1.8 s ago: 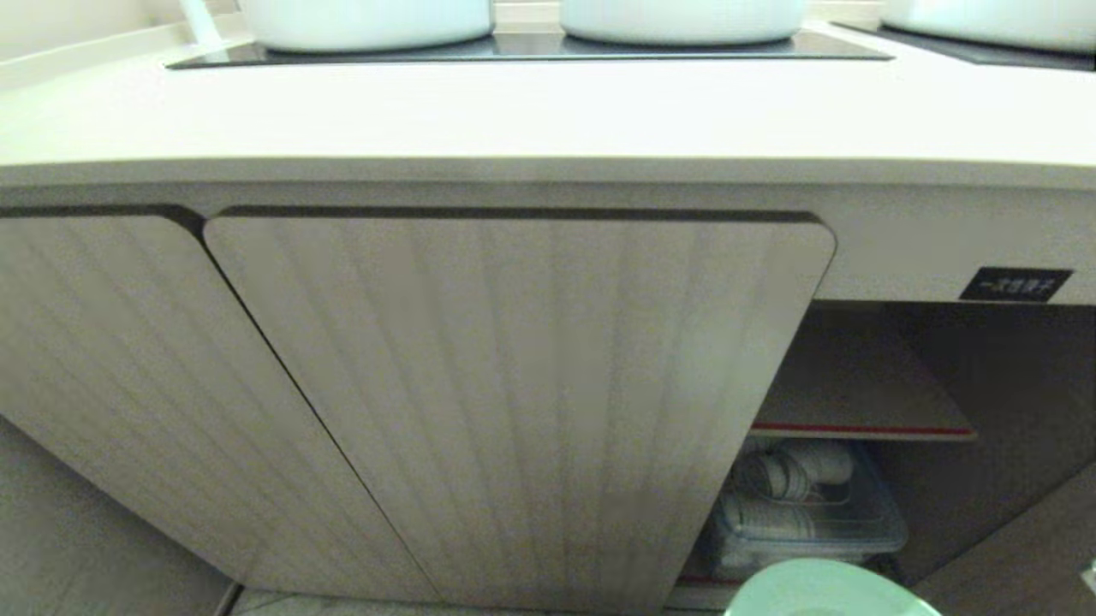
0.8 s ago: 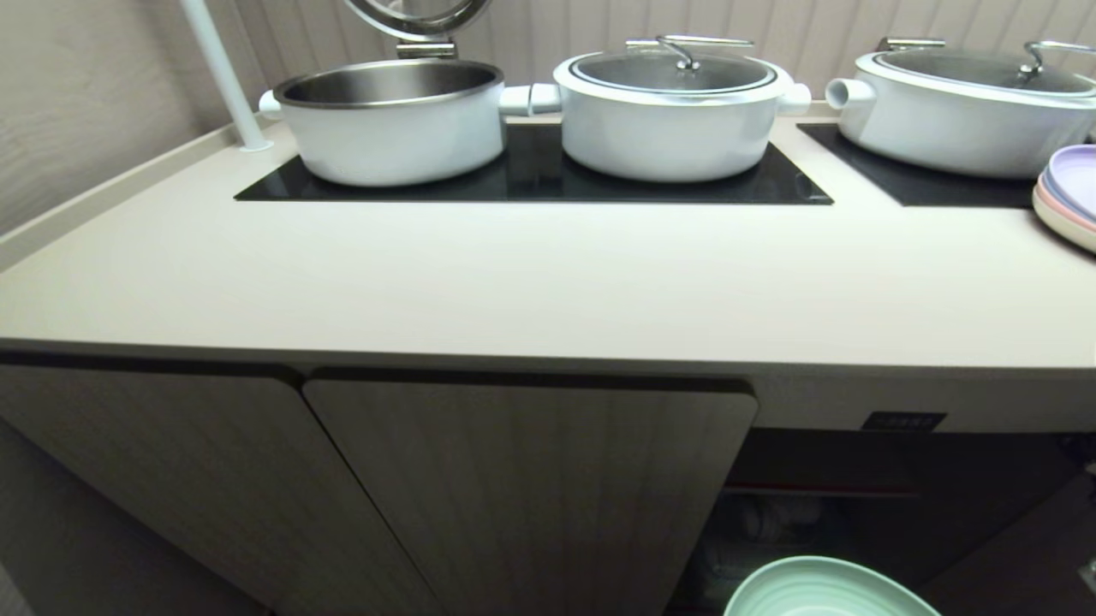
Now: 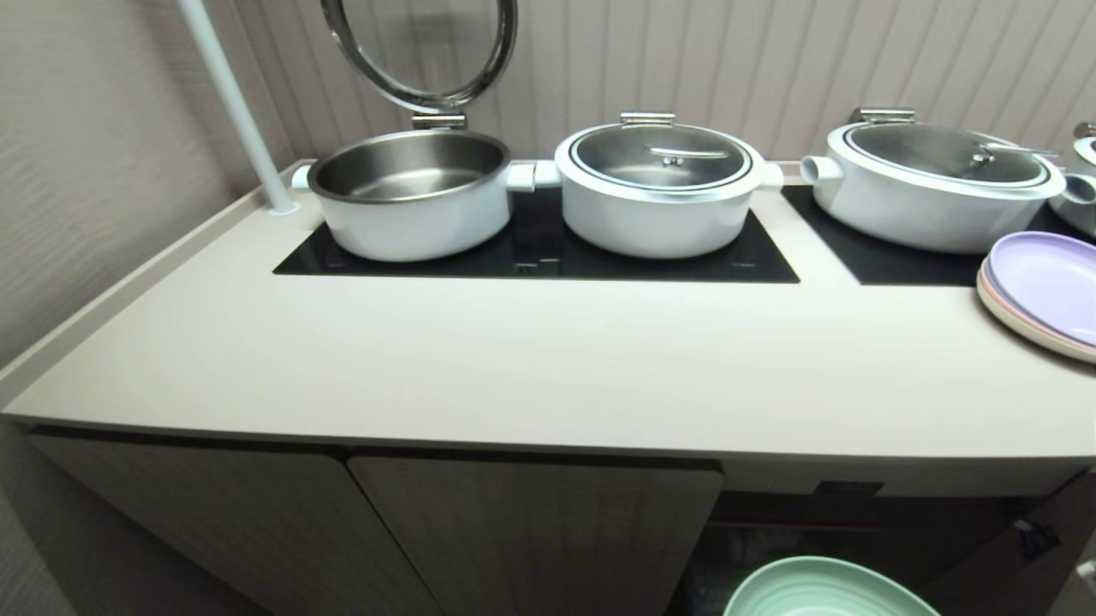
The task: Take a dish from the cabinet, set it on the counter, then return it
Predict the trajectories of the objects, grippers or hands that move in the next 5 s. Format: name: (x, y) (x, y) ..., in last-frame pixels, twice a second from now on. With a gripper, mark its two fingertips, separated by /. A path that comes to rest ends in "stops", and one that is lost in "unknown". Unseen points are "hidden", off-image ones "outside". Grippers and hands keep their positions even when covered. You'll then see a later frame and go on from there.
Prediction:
mint green plate: (831, 599) (831, 599) (830, 599) (829, 597) (829, 598) (829, 597) (828, 594) (827, 591) (826, 587) (818, 573) (797, 533)
robot's right gripper: outside outside outside outside outside outside outside outside (943, 614)/(947, 614) (925, 581)/(929, 581) (886, 521)/(890, 521)

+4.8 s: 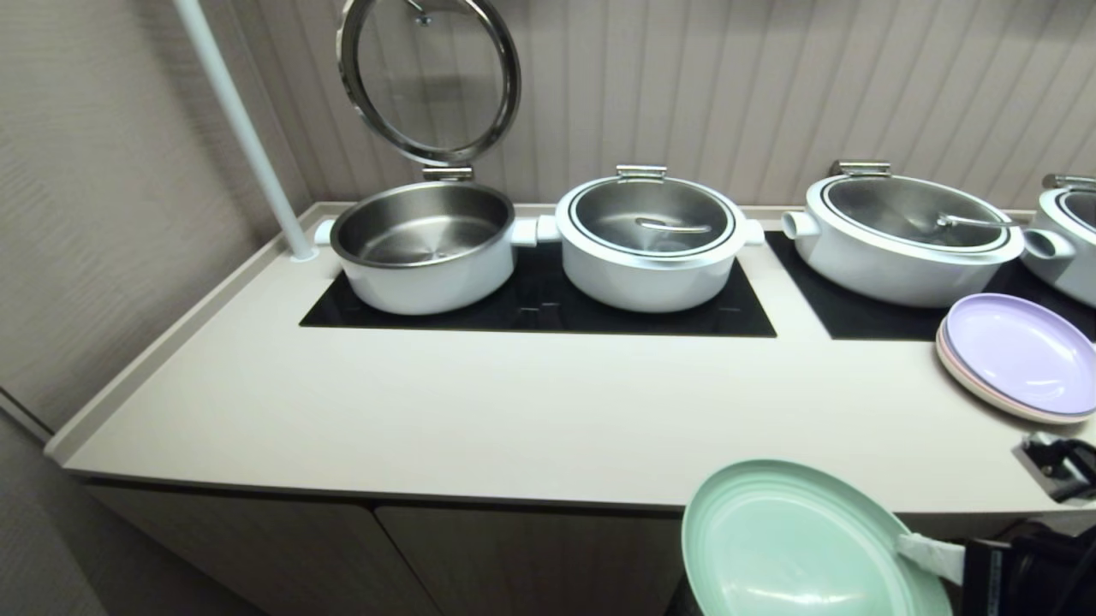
mint green plate: (812, 554) (775, 502) (735, 453) (711, 435) (699, 420) (700, 404) (700, 401) (696, 402) stops
robot's right gripper: (904, 546)/(908, 547) (854, 479)/(858, 480) (809, 434)/(813, 435) (781, 425)/(784, 426) (767, 413)/(770, 414) (769, 415)/(772, 416) (767, 407)/(770, 408) (765, 403)/(768, 404) (762, 407)/(765, 408) (742, 401)/(778, 411) (743, 394)/(802, 404)

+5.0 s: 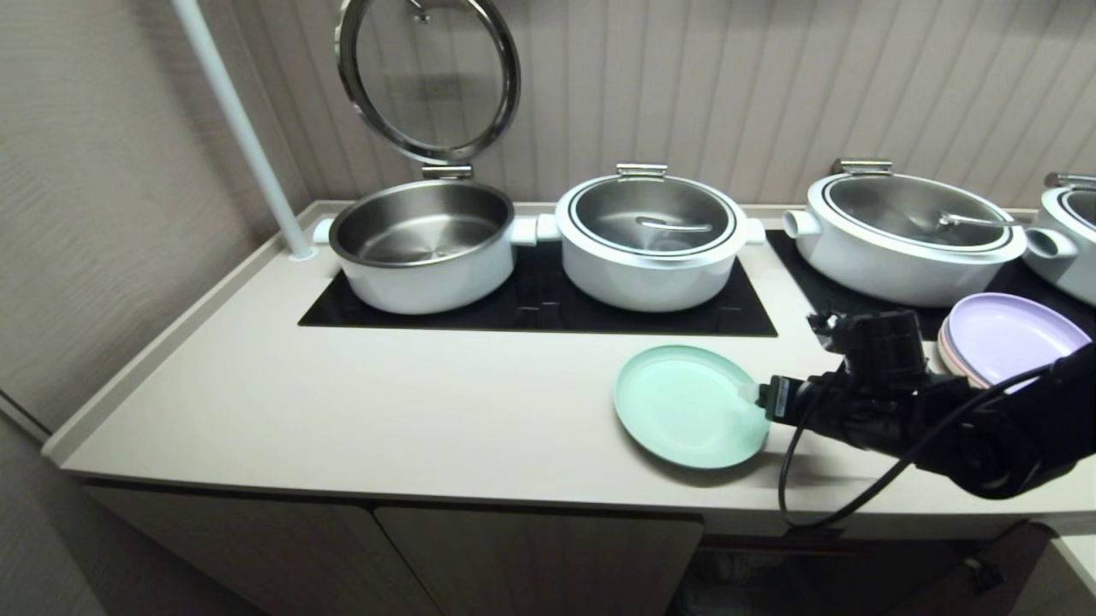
robot's right gripper: (743, 394)/(802, 404) (755, 377)/(824, 379) (813, 381)/(825, 381) (880, 394)/(883, 394) (987, 479)/(991, 479) (1086, 603)/(1090, 602) outside outside outside stops

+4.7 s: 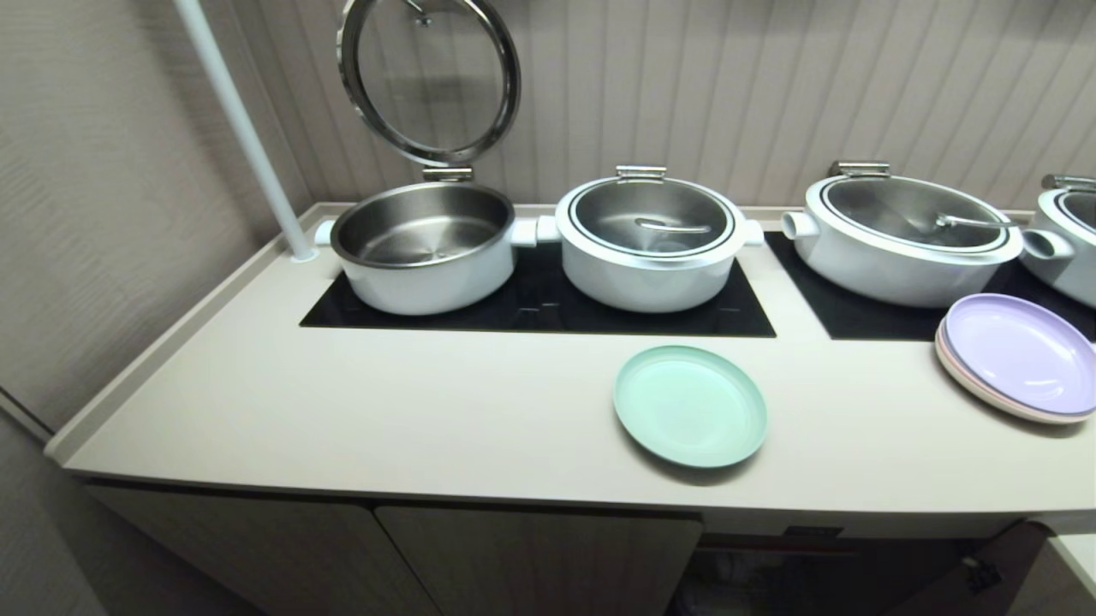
robot's right gripper: outside outside outside outside (1075, 412)/(1079, 411) (910, 372)/(913, 371) (826, 387)/(828, 386) (786, 391)/(797, 388) (764, 403)/(805, 392) (747, 410)/(800, 392) (737, 412)/(798, 398)

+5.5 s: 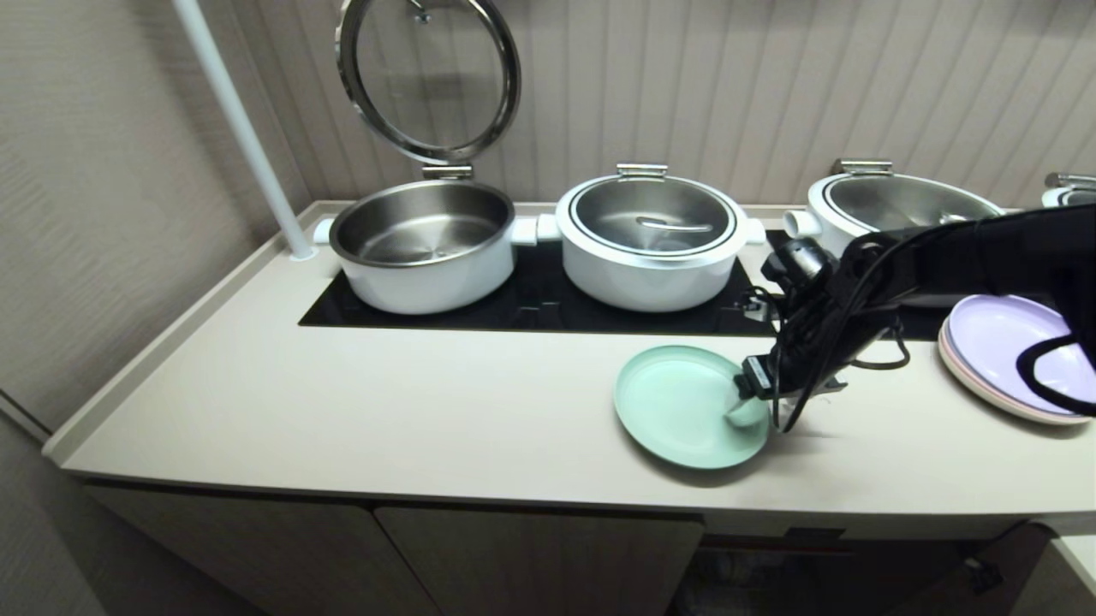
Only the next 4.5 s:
mint green plate: (692, 406) (692, 406) (690, 408) (684, 413) (681, 411) (680, 400) (686, 390) (698, 393) (713, 402) (726, 411)
robot's right gripper: (730, 412)/(795, 401) (728, 412)/(793, 401) (740, 405)/(775, 399) (751, 396)/(753, 396) (750, 395)/(752, 395) (754, 391)/(756, 391) (763, 389)/(765, 390) (776, 394)/(779, 395) (798, 405)/(801, 406) (828, 422)/(831, 423)

